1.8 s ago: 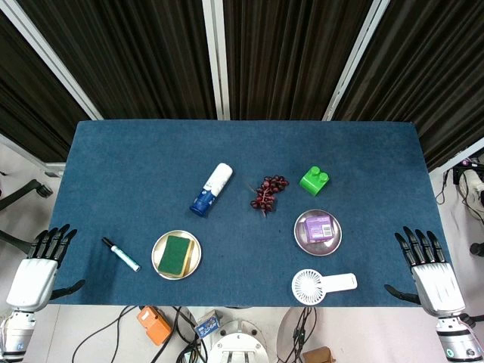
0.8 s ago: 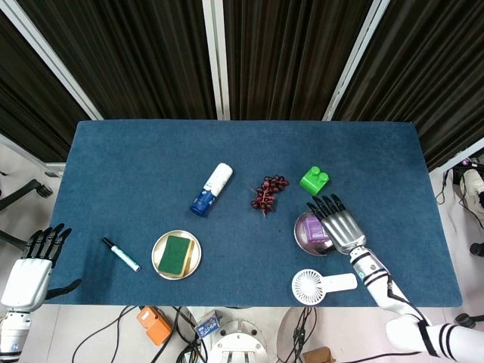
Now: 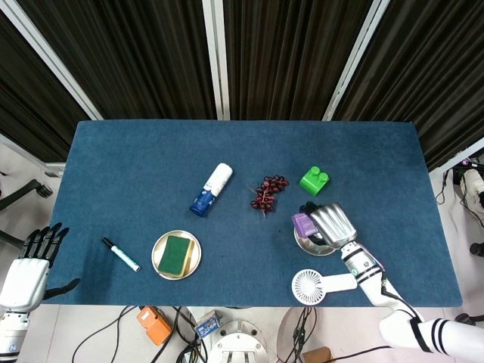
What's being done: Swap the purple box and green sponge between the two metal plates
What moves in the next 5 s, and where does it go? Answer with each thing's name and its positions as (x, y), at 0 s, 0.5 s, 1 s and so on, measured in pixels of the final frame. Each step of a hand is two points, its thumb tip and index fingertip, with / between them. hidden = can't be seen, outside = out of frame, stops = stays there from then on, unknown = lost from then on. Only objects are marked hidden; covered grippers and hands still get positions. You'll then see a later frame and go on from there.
purple box: (306, 225) (250, 233) (247, 232) stops
green and yellow sponge: (175, 256) (175, 256) (175, 256) (175, 256) (175, 256) (175, 256) (174, 257) (202, 259) (259, 273) (267, 278) (260, 278)
left robot hand: (79, 279)/(69, 228) (78, 280)/(67, 228) (88, 285)/(81, 232) (117, 288)/(119, 237) (161, 286)/(176, 237) (175, 279)/(191, 234) (173, 278)/(188, 241) (197, 281)/(216, 244) (253, 291)/(274, 256) (263, 299)/(287, 253) (256, 289)/(274, 239)
right robot hand: (309, 237)/(300, 209) (256, 247)/(241, 218) (258, 258)/(244, 217) (300, 272)/(295, 221) (369, 288)/(378, 233) (380, 294)/(389, 239) (380, 293)/(390, 238) (380, 293)/(390, 237) (383, 287)/(393, 231) (387, 284)/(399, 229) (387, 285)/(398, 229)

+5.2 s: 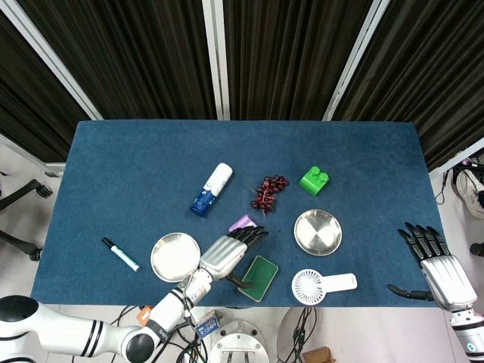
purple box: (245, 231) (245, 231) (245, 232) (204, 239) (175, 254) stops
green and yellow sponge: (258, 278) (258, 278) (258, 278) (258, 278) (258, 278) (258, 278) (258, 278) (258, 278) (261, 281) (279, 251) (318, 232)
left robot hand: (253, 285)/(268, 233) (256, 250)/(255, 202) (247, 247)/(250, 216) (206, 255)/(210, 221) (180, 269)/(182, 235) (169, 273)/(173, 224) (108, 264)/(94, 212) (111, 262)/(99, 209) (113, 259)/(101, 208) (109, 257)/(95, 205) (112, 257)/(101, 205)
right robot hand: (386, 285)/(398, 229) (391, 284)/(403, 228) (393, 284)/(406, 228) (390, 286)/(402, 230) (379, 288)/(388, 232) (348, 290)/(343, 236) (278, 298)/(249, 256) (267, 295)/(237, 256) (270, 287)/(253, 262) (293, 256)/(276, 231) (332, 241)/(318, 211)

